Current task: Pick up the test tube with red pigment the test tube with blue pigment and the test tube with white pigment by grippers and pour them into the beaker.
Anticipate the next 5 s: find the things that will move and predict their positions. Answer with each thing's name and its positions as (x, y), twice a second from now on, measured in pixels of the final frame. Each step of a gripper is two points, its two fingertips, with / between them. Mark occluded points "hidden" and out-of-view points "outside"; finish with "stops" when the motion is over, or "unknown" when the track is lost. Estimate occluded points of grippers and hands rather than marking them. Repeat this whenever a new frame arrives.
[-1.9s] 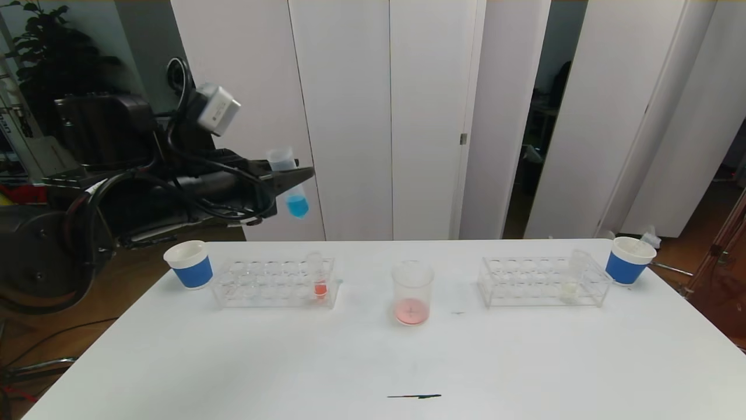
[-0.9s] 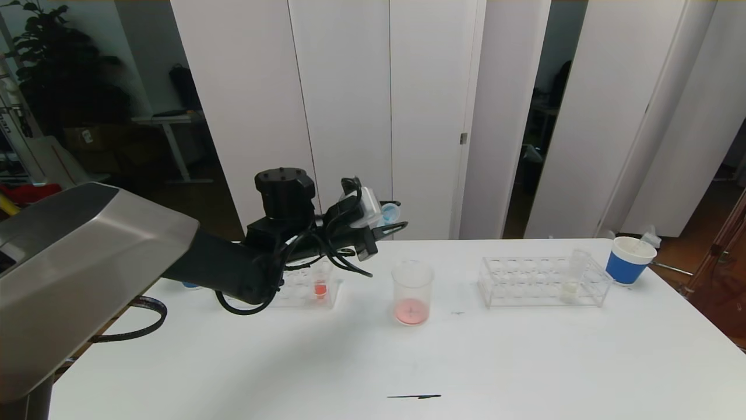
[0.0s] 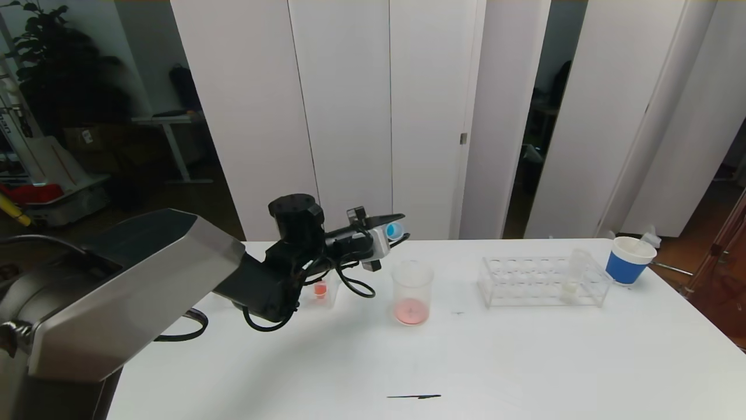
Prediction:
black gripper: (404, 215)/(410, 234) (413, 216)/(417, 234) (413, 216)/(416, 234) (415, 213)/(419, 231) (416, 212)/(420, 230) (415, 212)/(419, 229) (414, 212)/(417, 229) (414, 210)/(417, 226) stops

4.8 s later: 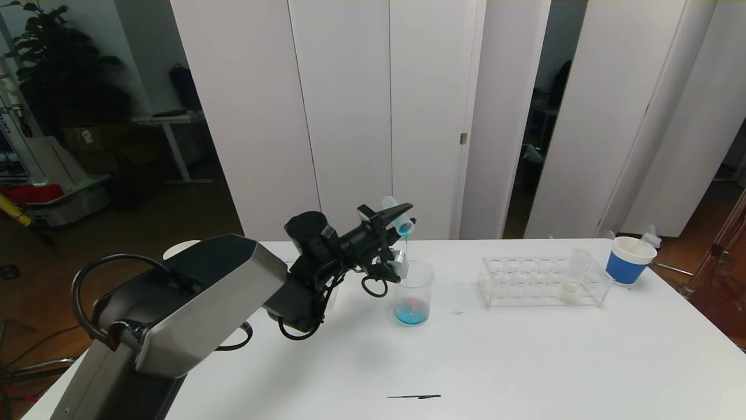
test tube with blue pigment: (397, 216) (397, 216) (391, 217) (350, 190) (279, 176) (214, 175) (158, 180) (177, 233) (185, 253) (185, 260) (183, 264)
black gripper: (413, 204)/(416, 220) (413, 204)/(416, 220) (405, 204)/(407, 223) (360, 180)/(374, 189) (281, 163)/(300, 167) (213, 160)/(234, 162) (157, 164)/(178, 165) (176, 219)/(195, 220) (185, 239)/(205, 240) (174, 235)/(208, 234) (162, 218)/(203, 219)

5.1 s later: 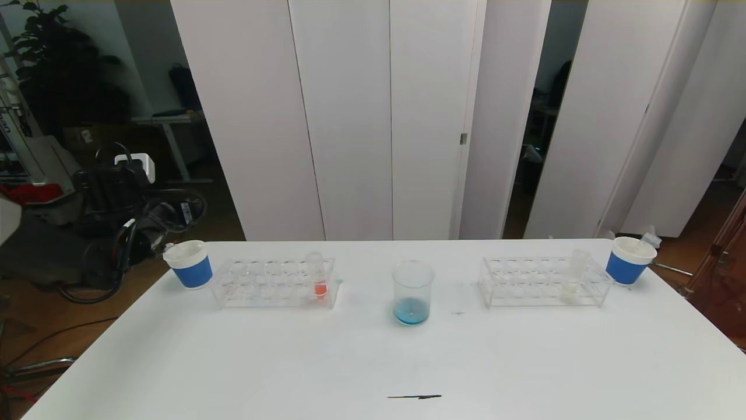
black gripper: (160, 207)/(198, 212) (207, 227)/(239, 230) (251, 264)/(286, 267) (256, 260)/(298, 261) (280, 268)/(326, 270) (296, 272)/(346, 273) (294, 267)/(343, 268) (290, 262)/(338, 262) (287, 257)/(333, 257) (299, 258)/(328, 258) (301, 254)/(324, 254)

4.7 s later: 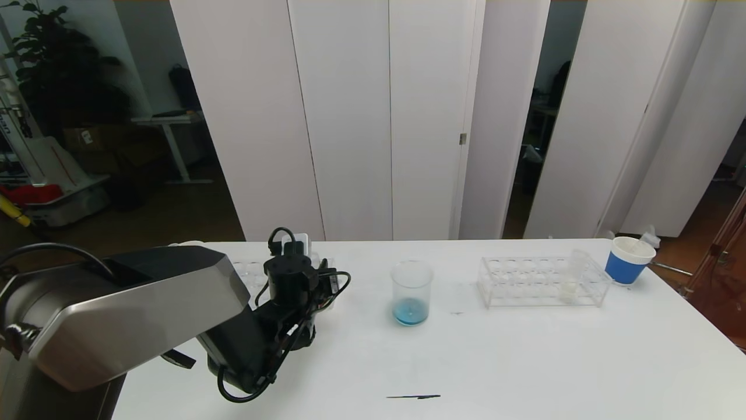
test tube with red pigment: (317, 278) (313, 270) (309, 247) (333, 223) (367, 208) (392, 212) (399, 217) (399, 219) (399, 221) (398, 226) (399, 229)
black gripper: (303, 259)/(326, 259) (300, 251)/(323, 251) (298, 227)/(320, 227) (331, 206)/(351, 210) (374, 189)/(388, 202) (401, 199)/(411, 218) (410, 206)/(417, 226) (411, 207)/(417, 226) (412, 207)/(416, 226) (413, 214)/(415, 231) (414, 219)/(416, 236)

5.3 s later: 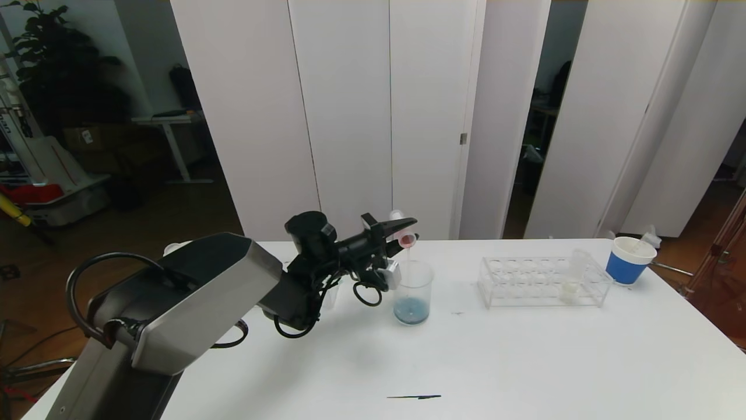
test tube with red pigment: (402, 229) (402, 225) (402, 221) (403, 220) (401, 217) (388, 211) (351, 199) (307, 191) (237, 189) (178, 202) (184, 227)
black gripper: (417, 219)/(418, 236) (417, 216)/(418, 231) (417, 212)/(418, 228) (418, 211)/(421, 227) (416, 208)/(418, 224) (398, 198)/(406, 216) (350, 181)/(367, 188) (302, 172)/(323, 174) (234, 173)/(255, 174) (174, 187)/(195, 188) (182, 213)/(202, 214)

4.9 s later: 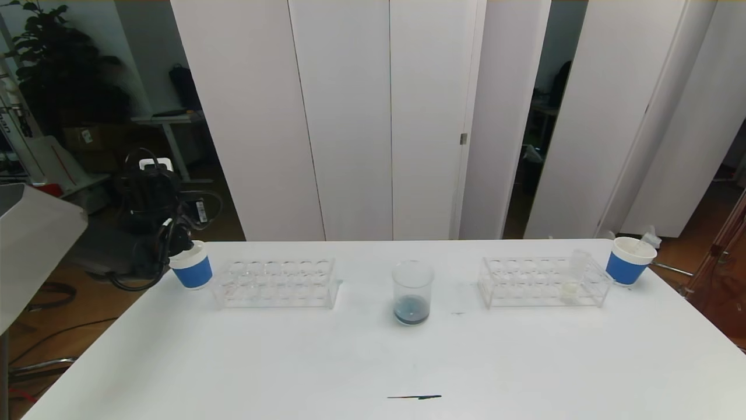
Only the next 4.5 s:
test tube with red pigment: (183, 225) (188, 238) (192, 248) (194, 253) stops
black gripper: (181, 211)/(202, 212) (187, 223)/(207, 224) (190, 234)/(209, 235) (181, 238)/(215, 237) (173, 230)/(215, 228) (155, 205)/(199, 205) (103, 208)/(140, 209) (50, 280)/(84, 274) outside outside

